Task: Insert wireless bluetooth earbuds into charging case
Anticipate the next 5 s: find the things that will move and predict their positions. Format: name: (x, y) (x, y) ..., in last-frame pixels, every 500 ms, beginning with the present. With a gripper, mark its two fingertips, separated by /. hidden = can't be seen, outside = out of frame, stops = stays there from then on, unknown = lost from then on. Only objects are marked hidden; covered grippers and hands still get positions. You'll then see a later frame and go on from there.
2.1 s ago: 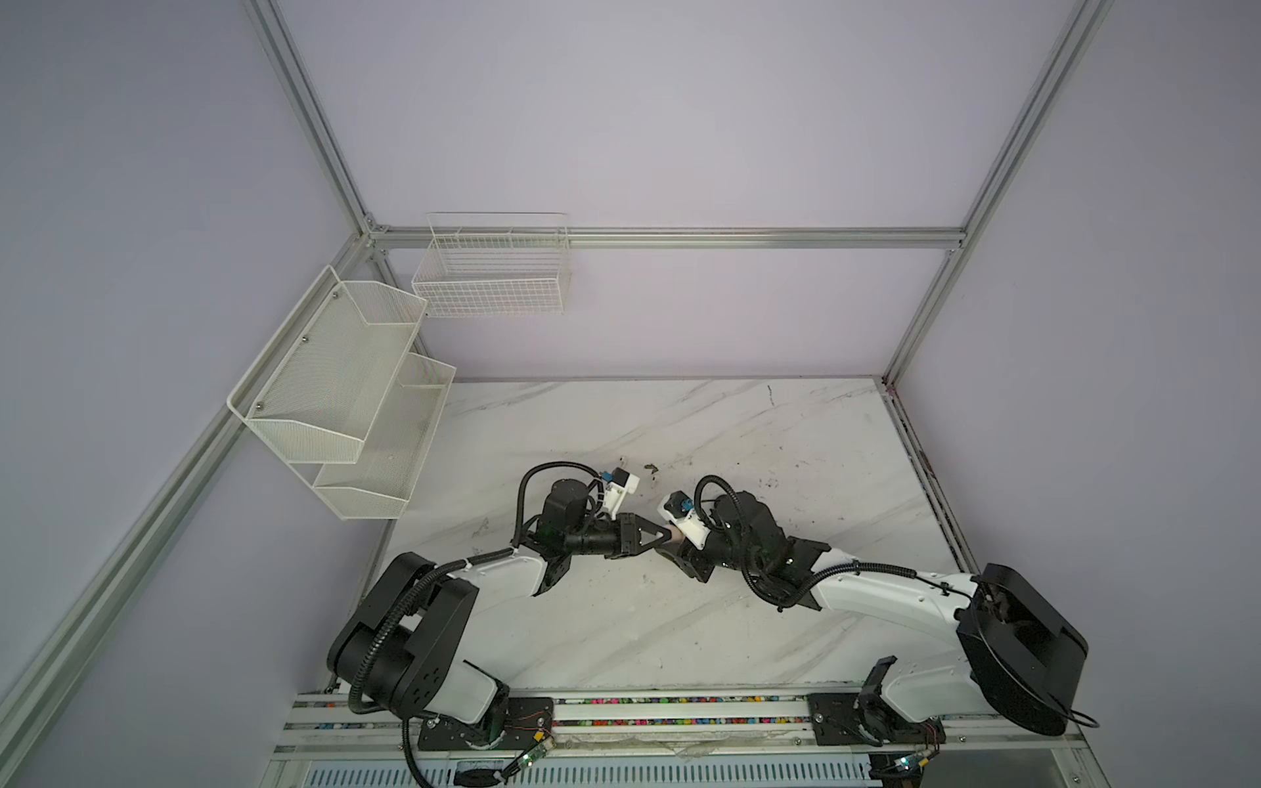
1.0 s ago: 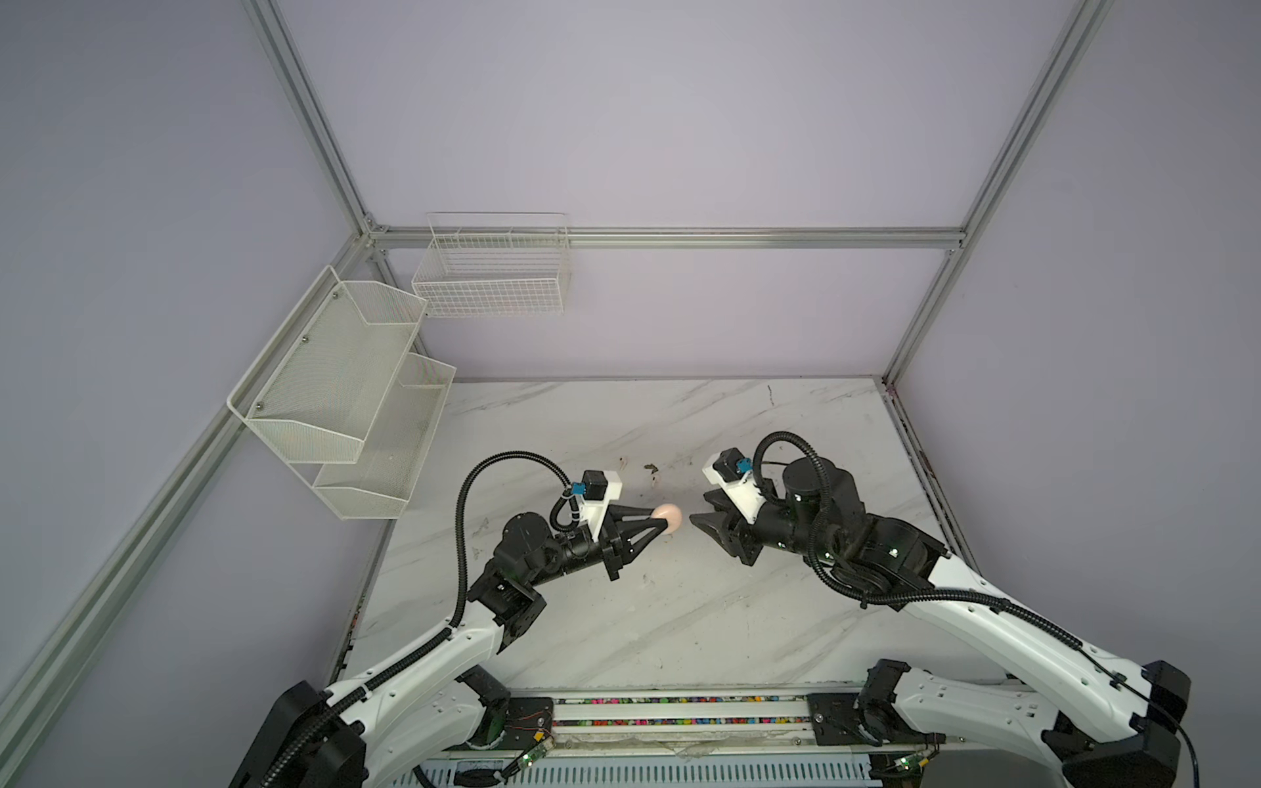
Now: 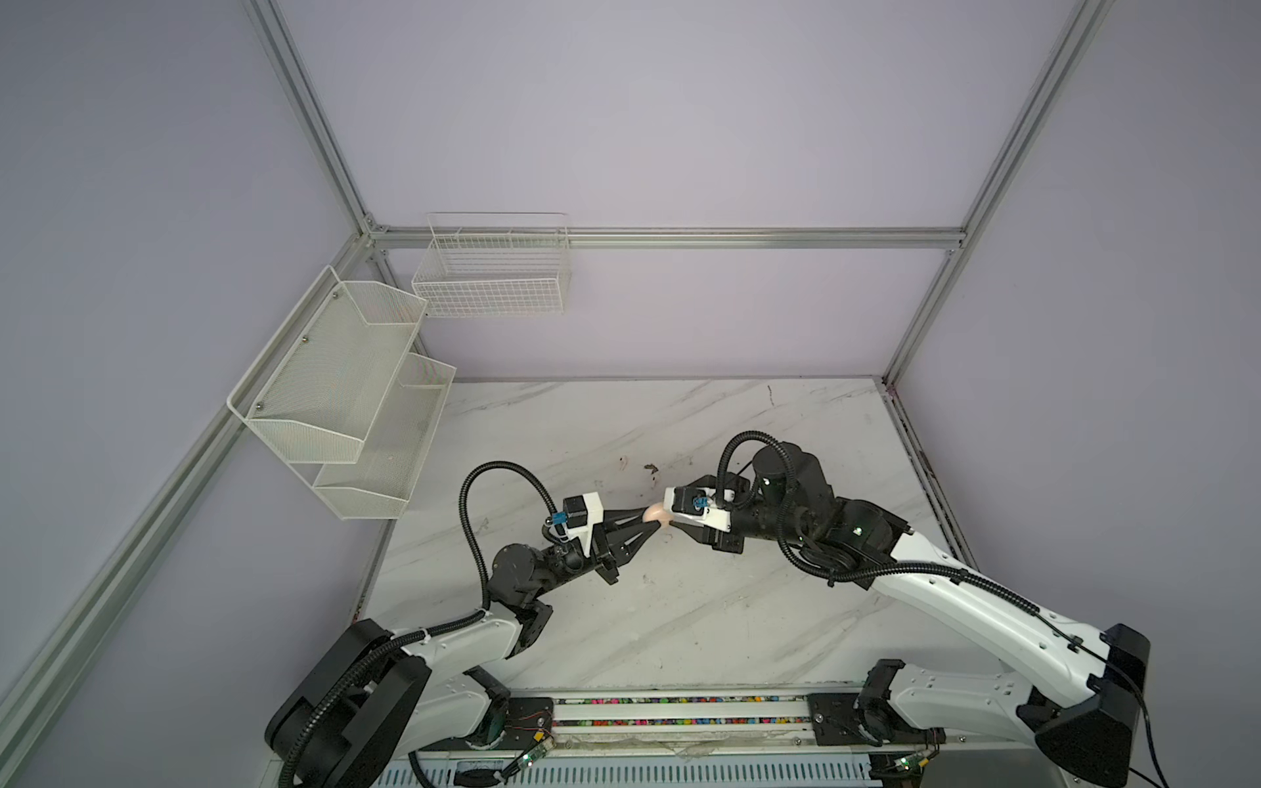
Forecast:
robot's left gripper: (655, 513)/(658, 523) (652, 510)/(657, 520) (652, 513)/(656, 523) (649, 511)/(654, 521) (649, 514)/(654, 523) (652, 519)/(656, 529) (651, 524)/(654, 535) (653, 528)/(656, 539) stops
robot's right gripper: (672, 522)/(676, 491) (670, 514)/(674, 485) (670, 511)/(674, 482) (667, 507)/(672, 478) (664, 501)/(670, 470) (669, 516)/(676, 474) (669, 536)/(670, 501) (663, 543)/(661, 528) stops

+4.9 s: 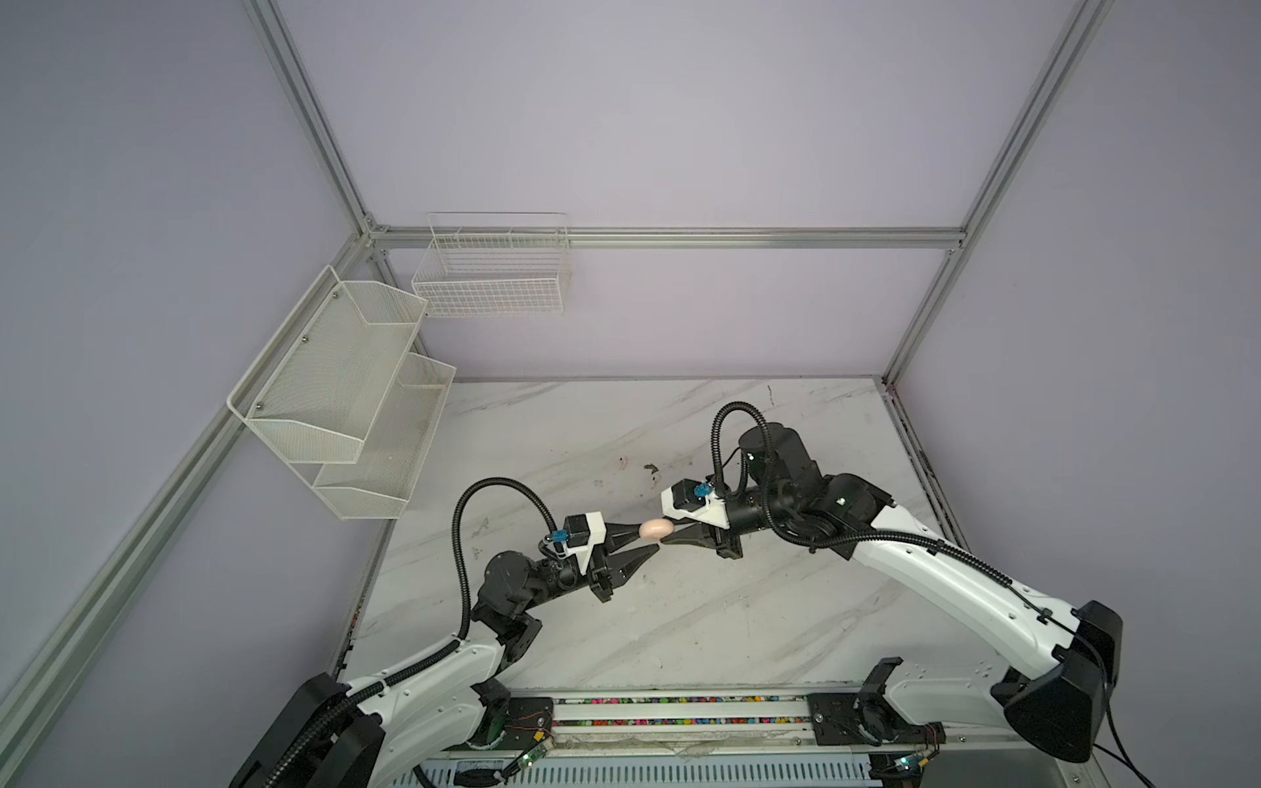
pink earbud charging case: (656, 528) (656, 528) (654, 530) (656, 532) (657, 530) (651, 521) (649, 519) (647, 517) (648, 513) (650, 512) (632, 497)
robot's left gripper: (651, 528)/(657, 547) (649, 528)/(656, 544) (649, 528)/(655, 544) (650, 532)/(654, 543) (650, 532)/(654, 542) (645, 521)/(650, 531) (646, 521)/(650, 530) (645, 520)/(650, 529) (643, 519)/(648, 528) (645, 521)/(649, 531) (627, 506)/(633, 514)
robot's right gripper: (663, 540)/(661, 526) (663, 540)/(661, 526) (662, 540)/(660, 526) (663, 543)/(661, 529) (665, 551)/(662, 513) (679, 537)/(680, 495) (658, 532)/(658, 490) (657, 522)/(659, 481) (657, 511)/(660, 470) (655, 503)/(659, 463) (684, 410)/(704, 394)

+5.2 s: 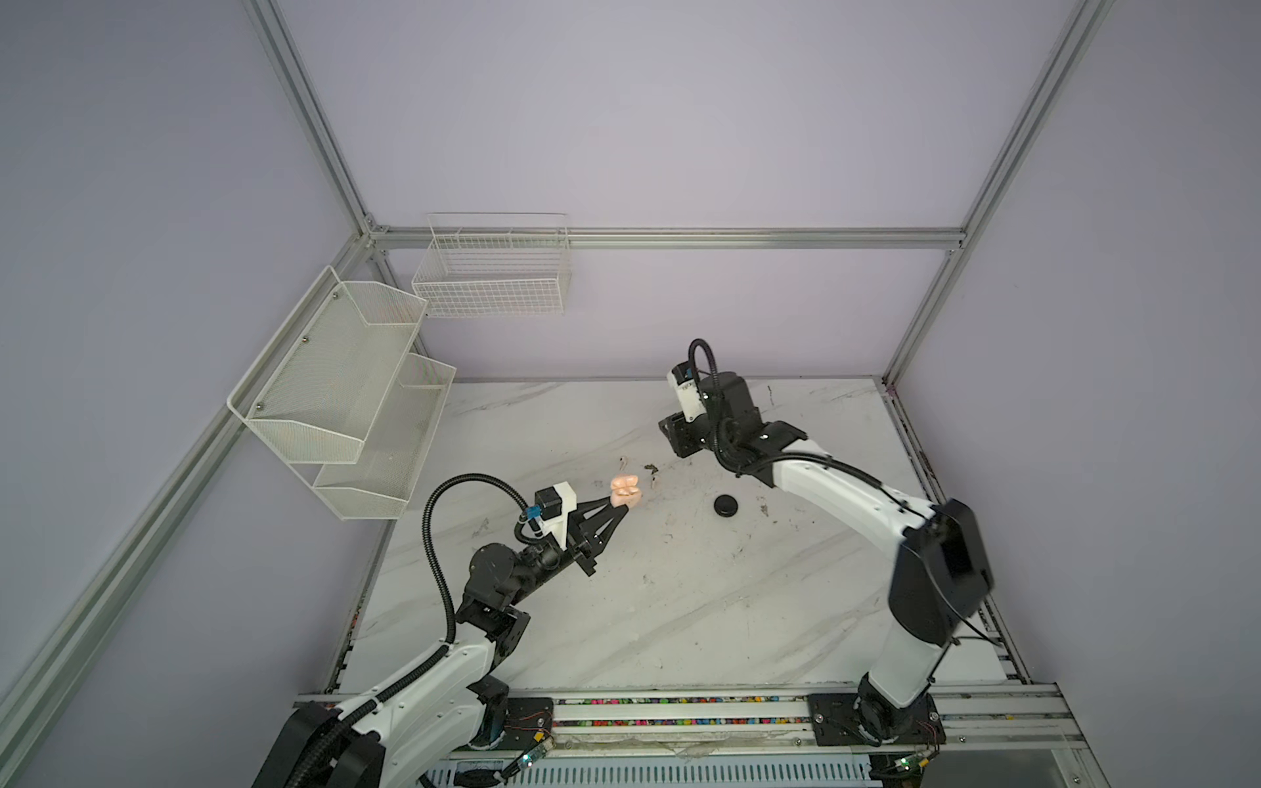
pink earbud charging case: (625, 491) (626, 481) (625, 480) (625, 481) (626, 482) (626, 482) (621, 479) (619, 471) (629, 470) (647, 469) (652, 468)
robot's left gripper: (620, 499)/(625, 507) (619, 486)/(623, 493) (619, 489)/(624, 495) (620, 490)/(625, 496) (620, 491)/(625, 498) (620, 491)/(625, 498) (616, 488)/(621, 495) (614, 482)/(620, 488) (623, 478)/(628, 483) (643, 478)/(648, 485) (648, 471)/(653, 479)
robot's right gripper: (659, 425)/(676, 417) (630, 459)/(646, 454) (612, 457)/(627, 450) (614, 460)/(627, 453) (616, 461)/(625, 456) (618, 461)/(625, 457) (624, 460)/(632, 457) (656, 458)/(665, 455) (689, 427)/(699, 422) (681, 406)/(692, 400) (655, 447)/(665, 440)

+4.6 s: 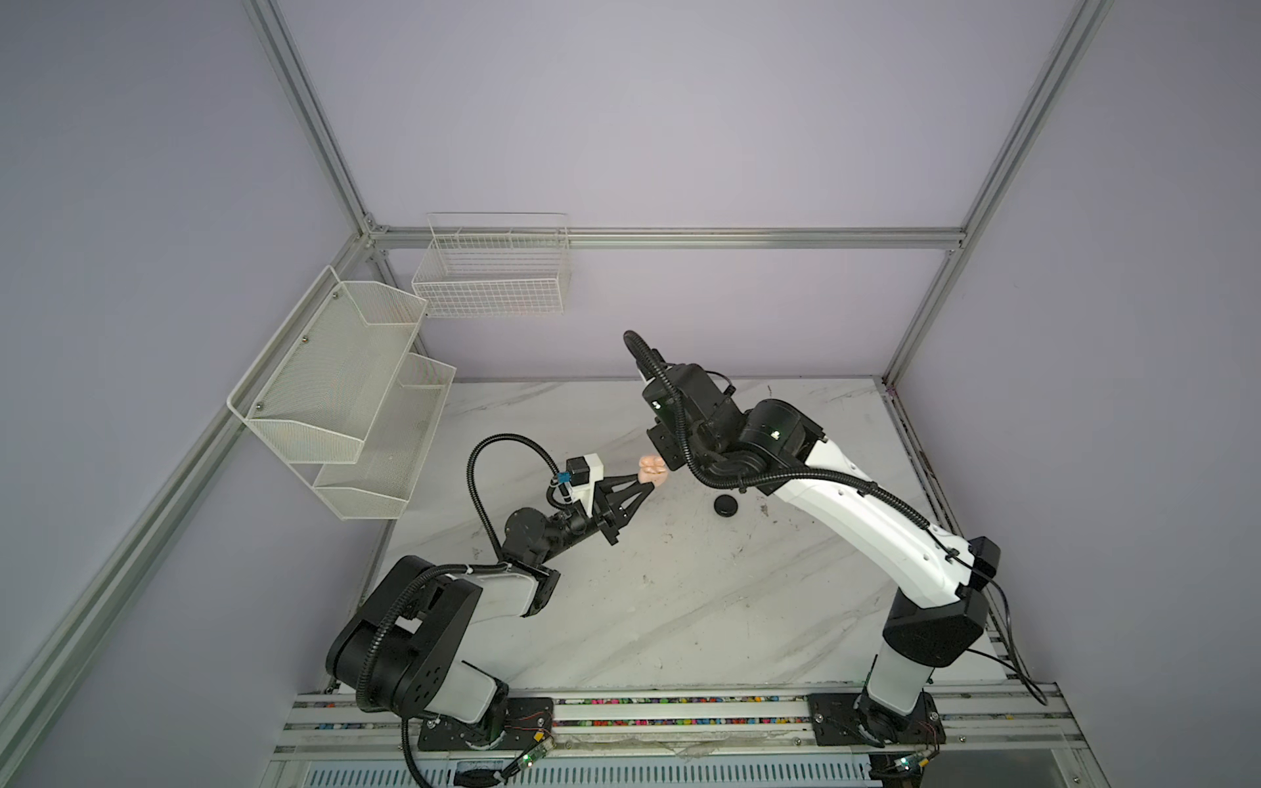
robot's right gripper: (668, 419)/(678, 412) (653, 449)/(664, 442) (650, 453)/(660, 447) (645, 454)/(655, 446) (637, 453)/(655, 440) (623, 447)/(650, 429) (642, 444)/(670, 427) (633, 448)/(658, 437) (637, 440)/(657, 433) (635, 451)/(651, 445) (635, 451)/(649, 445)

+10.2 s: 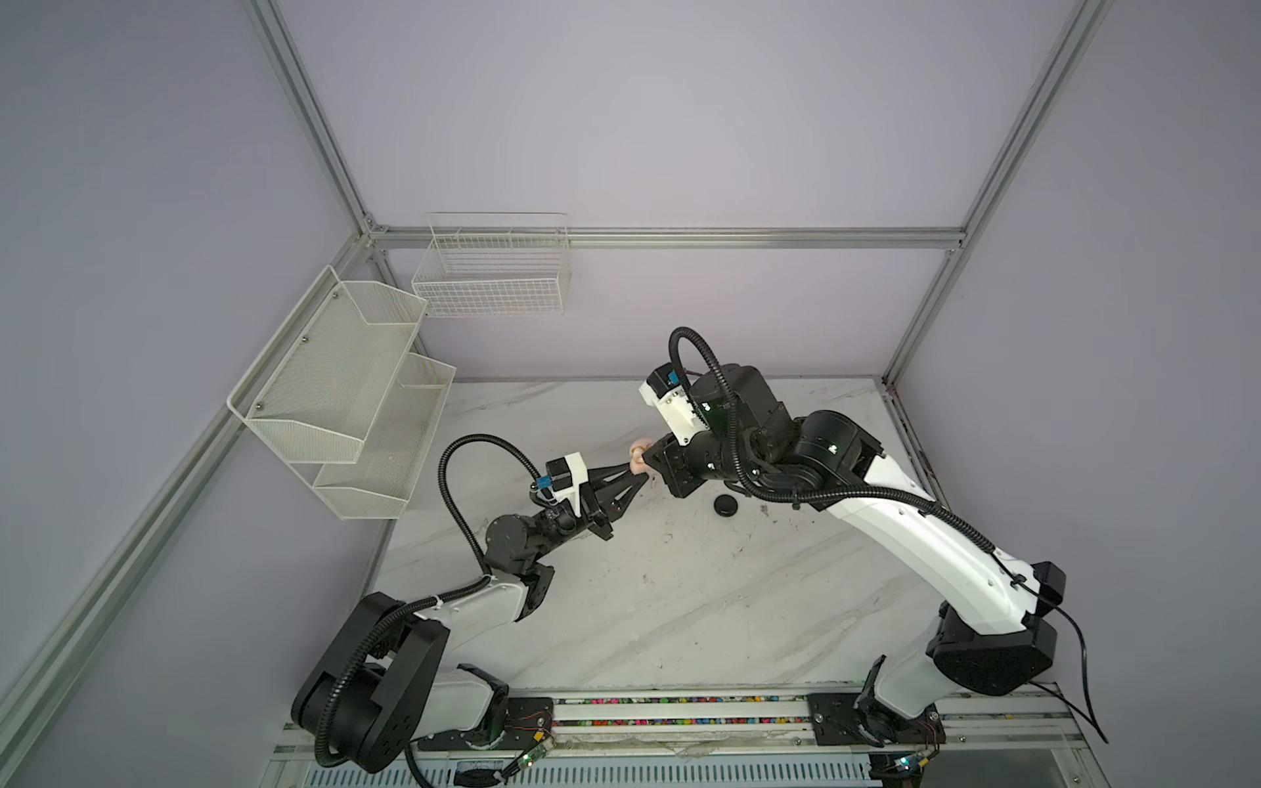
pink earbud charging case: (642, 457) (652, 471) (662, 487) (668, 485) (668, 477) (638, 465) (634, 461) stops
small pink earbud: (638, 459) (648, 475) (656, 491) (662, 489) (662, 483) (633, 471) (628, 467) stops
robot's left gripper: (641, 466)/(646, 475) (648, 479)/(651, 489) (653, 494)/(655, 506) (658, 489)/(660, 501) (658, 481)/(660, 494) (631, 472)/(635, 483) stops
robot's right gripper: (642, 459)/(648, 455) (659, 461)/(673, 447) (694, 476)/(706, 450) (700, 504)/(708, 473) (688, 489)/(696, 466) (695, 438)/(707, 434) (654, 474)/(671, 473) (645, 474)/(664, 473) stops

